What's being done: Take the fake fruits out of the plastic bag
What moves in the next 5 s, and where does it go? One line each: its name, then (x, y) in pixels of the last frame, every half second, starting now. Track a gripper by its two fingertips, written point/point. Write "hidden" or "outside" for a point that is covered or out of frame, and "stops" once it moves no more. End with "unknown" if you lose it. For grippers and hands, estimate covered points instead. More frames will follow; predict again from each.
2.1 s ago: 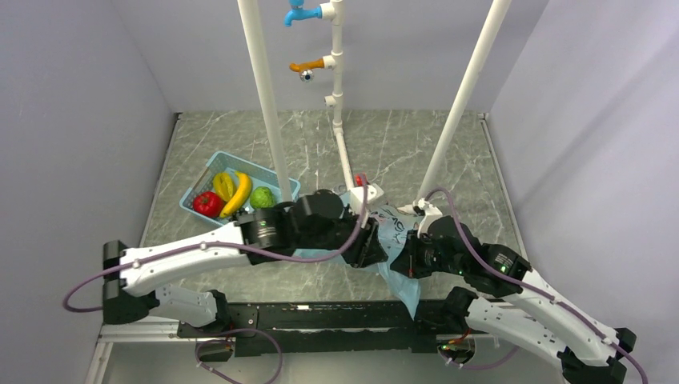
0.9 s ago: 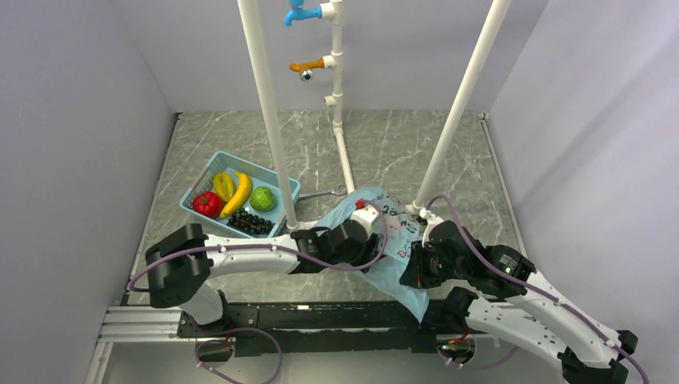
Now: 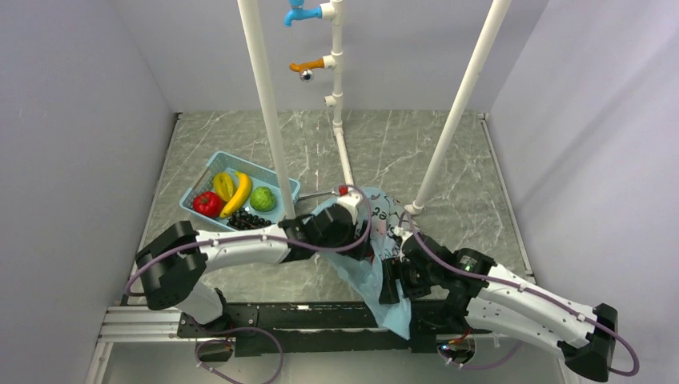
light blue plastic bag: (369, 249) (371, 237) (369, 244) (370, 236) (373, 235) (373, 233) (371, 233) (371, 230) (368, 232) (363, 228) (360, 224)
red fruit cluster: (368, 247) (365, 235) (367, 240) (369, 237) (372, 236) (372, 236) (367, 239) (361, 241) (365, 224) (356, 219) (298, 231)
robot's left gripper: (347, 239)/(369, 249) (353, 209)/(373, 216) (350, 219)/(363, 224) (355, 217)/(365, 220) (367, 211)/(376, 213) (368, 214)/(377, 217) (370, 216)/(370, 216) (374, 224)/(374, 224) (361, 197)/(361, 197) (359, 190)/(359, 190) (272, 197)/(272, 197)
robot's right gripper: (381, 300)/(400, 295) (373, 292)/(392, 288) (371, 257)/(399, 254) (395, 245)/(395, 245) (399, 244)/(399, 244) (400, 243)/(400, 243) (399, 243)/(399, 243) (399, 238)/(399, 238) (390, 241)/(390, 241) stops

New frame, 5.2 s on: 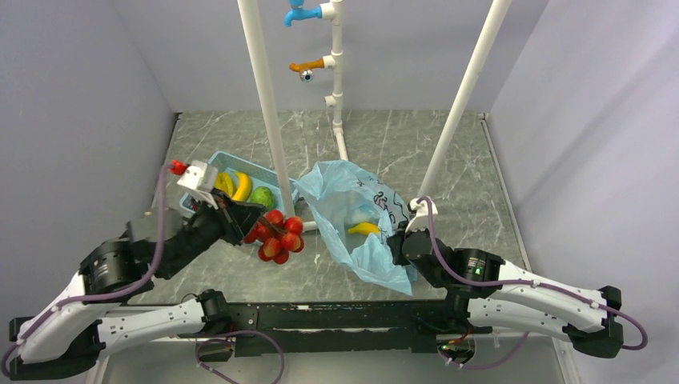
light blue plastic bag: (359, 223) (359, 223) (359, 223) (358, 223) (356, 225) (352, 232) (352, 237) (353, 236) (361, 232) stops
red fruit cluster: (275, 237) (247, 233) (250, 223) (255, 216) stops
robot's left gripper: (266, 206)/(266, 206) (243, 203)/(243, 203) (242, 179)/(242, 179) (234, 185)/(259, 177) (265, 223)/(280, 220) (340, 239)/(355, 250) (357, 243)/(368, 247) (363, 251)/(370, 253) (368, 257)/(388, 262) (374, 265)/(393, 271) (375, 268)/(390, 273)
robot's right gripper: (389, 238)/(389, 238) (389, 237)/(389, 237) (390, 237)/(390, 237) (390, 238)/(390, 238) (387, 239)/(387, 239) (379, 251)/(379, 251) (386, 265)/(386, 265) (391, 253)/(391, 253) (397, 249)/(397, 249) stops

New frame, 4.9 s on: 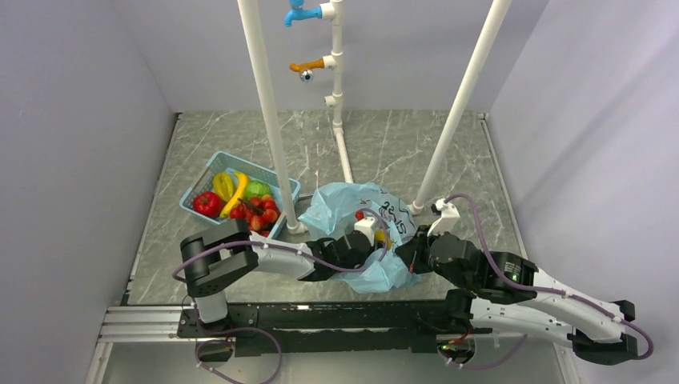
light blue plastic bag: (362, 236) (362, 234) (361, 234) (360, 234) (359, 234) (354, 234) (349, 233) stops
dark green avocado: hidden (375, 241) (366, 232) (359, 226) (351, 220) hidden hidden hidden hidden (223, 199) (225, 199)
yellow banana: (375, 237) (365, 232) (363, 234) (363, 235) (362, 236) (360, 236) stops
robot's left gripper: (376, 268)/(391, 273) (373, 254)/(389, 259) (353, 247)/(369, 255) (355, 250)/(371, 257) (348, 224)/(361, 231) (317, 216)/(330, 223) (252, 232)/(273, 232) (205, 199)/(225, 190) (201, 198)/(217, 187) (216, 207)/(236, 192) (211, 203)/(234, 188)

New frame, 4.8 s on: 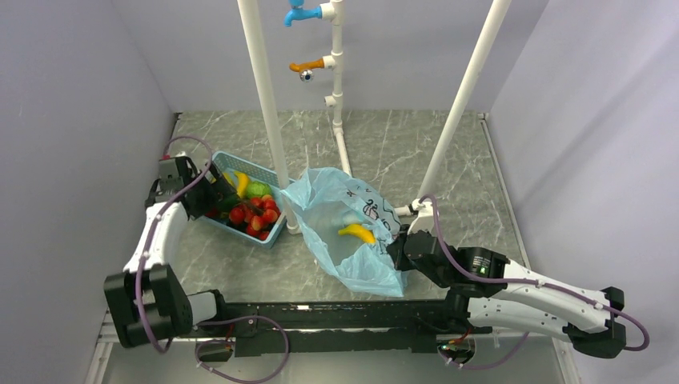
light blue plastic bag: (346, 229) (346, 229) (348, 232) (342, 238) (336, 240) (336, 239) (346, 239) (353, 241) (354, 240) (350, 239) (346, 240)
yellow banana: (358, 232) (358, 232) (358, 232) (349, 235) (339, 238) (333, 241) hidden hidden hidden (348, 230) (337, 224)
robot's left gripper: (211, 208)/(234, 191) (243, 229)/(262, 220) (309, 237)/(328, 245) (322, 233)/(341, 241) (307, 240)/(324, 245) (320, 239)/(338, 243) (331, 244)/(347, 245) (338, 251)/(358, 251) (344, 252)/(353, 253) (351, 241)/(359, 243) (340, 241)/(346, 245)
robot's right gripper: (389, 247)/(389, 247) (389, 246)/(389, 246) (386, 247)/(386, 247) (360, 254)/(360, 254) (338, 248)/(338, 248) (370, 250)/(370, 250) (392, 247)/(392, 247) stops

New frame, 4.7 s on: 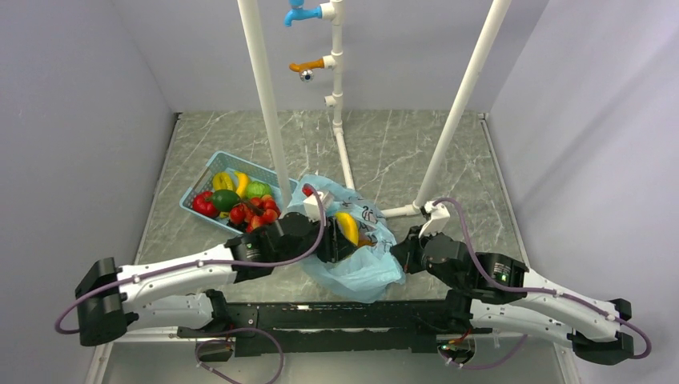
yellow banana: (347, 229) (328, 218) (309, 208) (261, 204) (229, 198) (229, 180) (236, 178) stops
robot's left gripper: (348, 244)/(356, 247) (338, 236)/(343, 241) (330, 219)/(334, 227) (249, 200)/(259, 201) (222, 193)/(233, 190) (224, 164)/(231, 157) (227, 175)/(244, 158) (244, 195)/(258, 184) (271, 246)/(281, 241) (306, 240)/(319, 244) (342, 209)/(359, 216)

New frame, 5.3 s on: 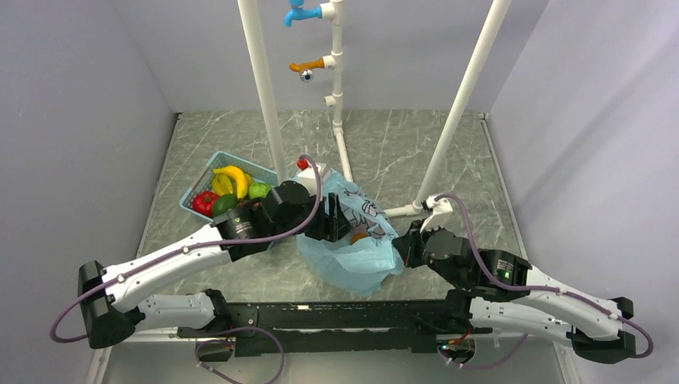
light blue plastic bag: (347, 233) (344, 233) (357, 233) (369, 232) (348, 234) (337, 241) (352, 245) (365, 246) (357, 247) (346, 250) (359, 245)
orange-brown round fruit: (360, 239) (359, 240) hidden hidden (367, 247) hidden hidden hidden hidden (341, 268) hidden
dark purple round fruit: hidden hidden hidden hidden hidden hidden hidden hidden hidden (358, 246) (332, 230)
robot's left gripper: (335, 223)/(352, 227) (336, 242)/(349, 245) (357, 256)/(377, 262) (369, 257)/(390, 261) (333, 259)/(346, 260) (322, 255)/(337, 258) (347, 267)/(373, 277) (368, 270)/(386, 275) (353, 264)/(371, 270) (346, 246)/(363, 252) (325, 232)/(340, 241)
robot's right gripper: (394, 240)/(394, 240) (387, 236)/(387, 236) (400, 233)/(400, 233) (406, 241)/(406, 241) (388, 248)/(388, 248) (371, 242)/(371, 242) (392, 245)/(392, 245) (395, 250)/(395, 250) (396, 249)/(396, 249) (396, 248)/(396, 248) (410, 240)/(410, 240)

